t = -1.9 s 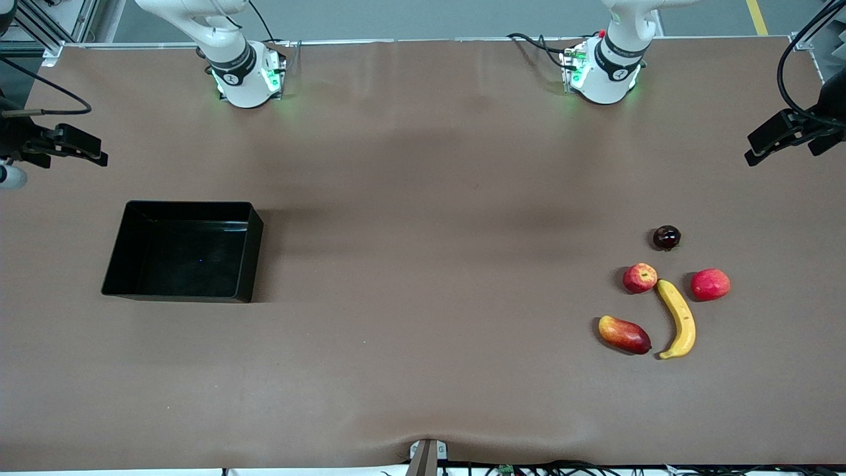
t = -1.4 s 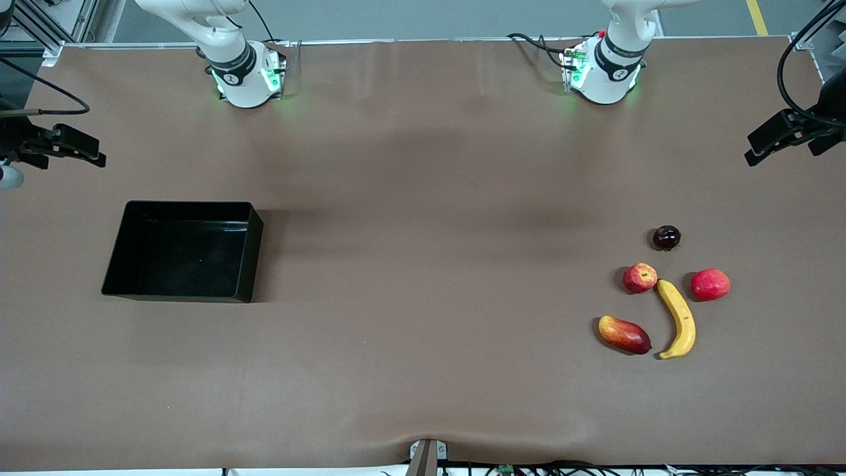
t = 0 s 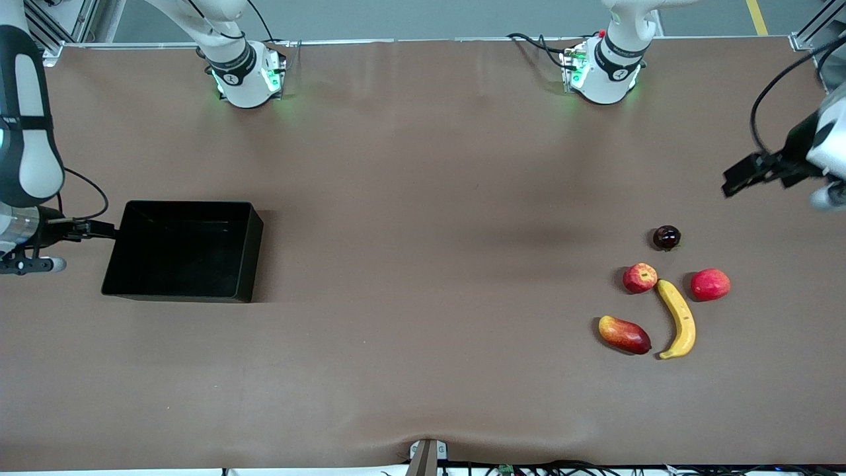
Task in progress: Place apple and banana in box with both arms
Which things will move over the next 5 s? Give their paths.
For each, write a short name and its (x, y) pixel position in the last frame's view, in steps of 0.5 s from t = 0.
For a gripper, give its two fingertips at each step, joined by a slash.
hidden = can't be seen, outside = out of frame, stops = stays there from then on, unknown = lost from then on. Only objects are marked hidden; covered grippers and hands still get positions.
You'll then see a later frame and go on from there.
black box: (184, 251) (184, 251) (185, 244) (192, 231) (262, 224) (346, 218) (429, 214) (465, 225) (481, 230) stops
red-yellow apple: (640, 278) (640, 278) (640, 278) (640, 278) (640, 278) (640, 278) (640, 278) (640, 278) (640, 278) (640, 280) (619, 262)
robot's left gripper: (728, 191)/(781, 183) (678, 246)/(721, 239) (647, 262)/(685, 255) (635, 271)/(670, 266) (628, 278)/(661, 273) (626, 281)/(660, 276) (629, 281)/(663, 276) (634, 277)/(669, 272) (629, 276)/(662, 271) (628, 277)/(653, 274) (618, 264)/(647, 263)
robot's right gripper: (78, 237)/(115, 235) (108, 242)/(125, 241) (119, 243)/(121, 243) (120, 225)/(122, 225) (184, 216)/(187, 216) (269, 213)/(271, 213) (363, 207)/(366, 207) (401, 216)/(403, 216) (417, 221)/(427, 222) (374, 215)/(411, 217) (266, 193)/(310, 203)

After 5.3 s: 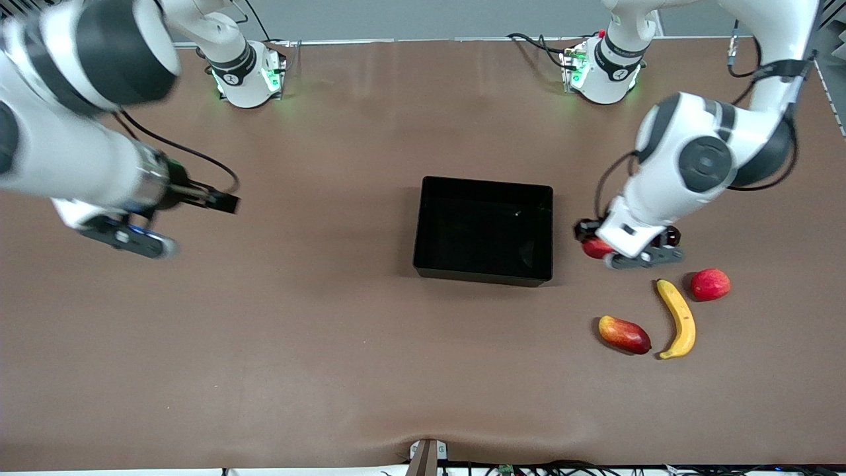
red-yellow apple: (599, 245) (534, 226) (517, 225) (501, 223) hidden hidden hidden hidden hidden hidden (512, 219)
robot's left gripper: (581, 239)/(612, 235) (520, 220)/(549, 213) (493, 216)/(521, 209) (485, 220)/(513, 213) (470, 231)/(496, 223) (465, 228)/(490, 220) (484, 221)/(508, 212) (494, 224)/(518, 214) (531, 252)/(567, 235) (662, 300)/(703, 290) (674, 312)/(707, 310)
robot's right gripper: (185, 189)/(232, 204) (67, 161)/(118, 162) (49, 141)/(101, 140) (41, 141)/(94, 134) (45, 143)/(99, 137) (39, 152)/(94, 146) (43, 160)/(96, 153) stops

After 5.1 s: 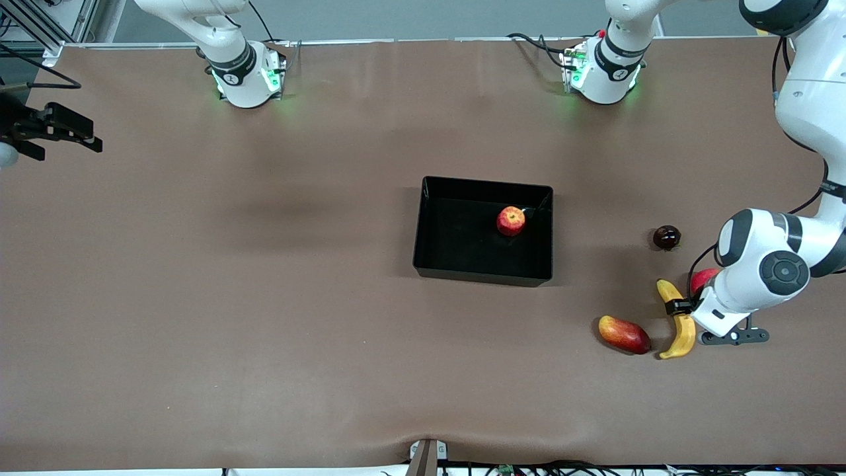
yellow banana: (679, 319) (681, 314) (666, 304) (566, 262) (465, 220) (459, 226) stops
robot's left gripper: (673, 312)/(704, 310) (680, 313)/(694, 312) (670, 298)/(686, 298) (559, 253)/(575, 252) (465, 209)/(478, 207) (460, 214)/(473, 212) (453, 224)/(471, 220) (499, 260)/(539, 247) (640, 255)/(691, 240) (725, 212)/(784, 202) (725, 167)/(782, 158)

